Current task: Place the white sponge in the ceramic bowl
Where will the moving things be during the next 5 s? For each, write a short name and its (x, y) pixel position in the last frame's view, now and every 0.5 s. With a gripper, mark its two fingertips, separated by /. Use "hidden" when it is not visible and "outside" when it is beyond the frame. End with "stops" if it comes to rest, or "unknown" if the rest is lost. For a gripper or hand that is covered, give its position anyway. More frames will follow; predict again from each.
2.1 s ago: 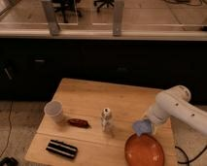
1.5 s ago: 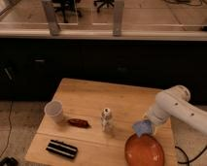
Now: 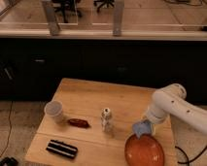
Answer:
pale blue-white sponge: (142, 129) (142, 129) (142, 130) (142, 130) (142, 131) (141, 131) (141, 132) (141, 132) stops
robot's right gripper: (146, 127)/(144, 125) (146, 128)/(144, 126) (146, 128)/(144, 126) (146, 129)/(144, 127) (146, 129)/(144, 127) (145, 130)/(144, 128) (145, 130)/(143, 128) (144, 131)/(143, 129) stops

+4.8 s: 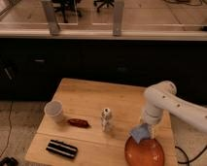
robot's right gripper: (144, 132)/(142, 130) (144, 132)/(142, 131) (144, 133)/(142, 131) (145, 134)/(142, 131) (145, 135)/(141, 131) (146, 135)/(141, 131) (146, 135)/(141, 131) (147, 137)/(140, 131) (148, 139)/(139, 130) (151, 141)/(136, 128) (148, 139)/(139, 131)

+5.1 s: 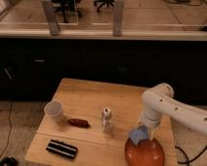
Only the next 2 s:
pale blue-white sponge: (139, 135) (139, 136) (139, 136) (139, 140) (143, 156)
robot's right gripper: (147, 138)/(140, 132) (147, 138)/(140, 132) (153, 143)/(134, 127) (153, 143)/(135, 128) (155, 144)/(134, 127)

